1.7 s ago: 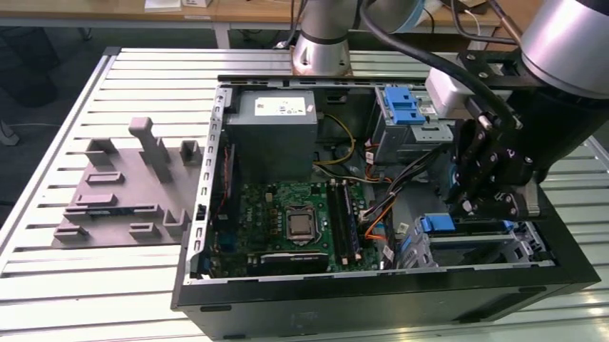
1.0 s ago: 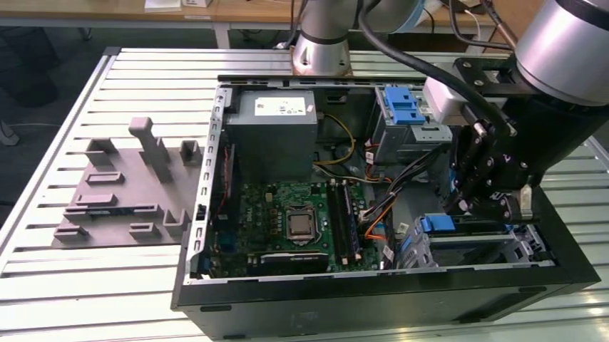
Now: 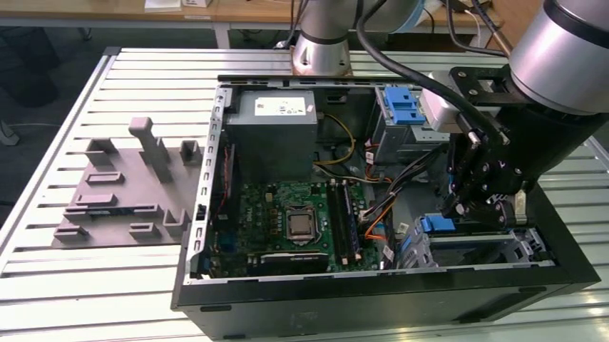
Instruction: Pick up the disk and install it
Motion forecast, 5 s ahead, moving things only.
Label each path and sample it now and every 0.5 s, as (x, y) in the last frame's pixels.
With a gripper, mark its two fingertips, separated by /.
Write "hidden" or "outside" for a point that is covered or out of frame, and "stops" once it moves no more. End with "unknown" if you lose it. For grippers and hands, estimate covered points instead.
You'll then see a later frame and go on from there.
gripper: (451, 213)/(451, 213) (452, 213)/(452, 213) (454, 213)/(454, 213) (457, 212)/(458, 213) (462, 212)/(463, 212) (466, 210)/(466, 211) (467, 207)/(467, 208) (468, 204)/(468, 205) (469, 200)/(469, 201) (472, 196)/(472, 196) (474, 192)/(474, 193)

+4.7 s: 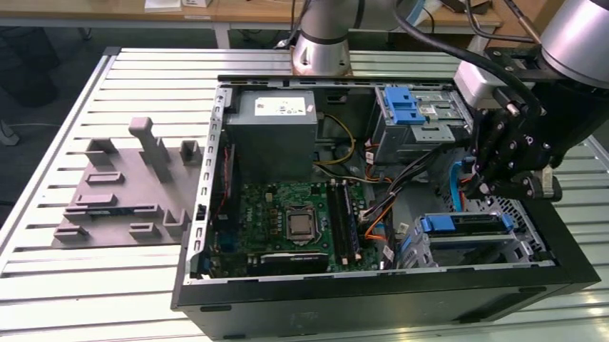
gripper: (473, 194)/(473, 195) (475, 191)/(475, 191) (475, 189)/(475, 189) (476, 187)/(476, 188) (477, 186)/(478, 186) stops

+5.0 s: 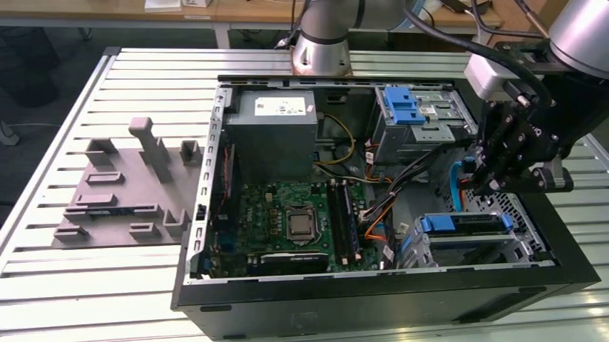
gripper: (479, 183)/(483, 192) (479, 183)/(483, 193) (478, 183)/(483, 193) (479, 184)/(483, 193) (479, 186)/(482, 191) (480, 188)/(482, 192) (481, 193)/(483, 197) (483, 197)/(485, 201) stops

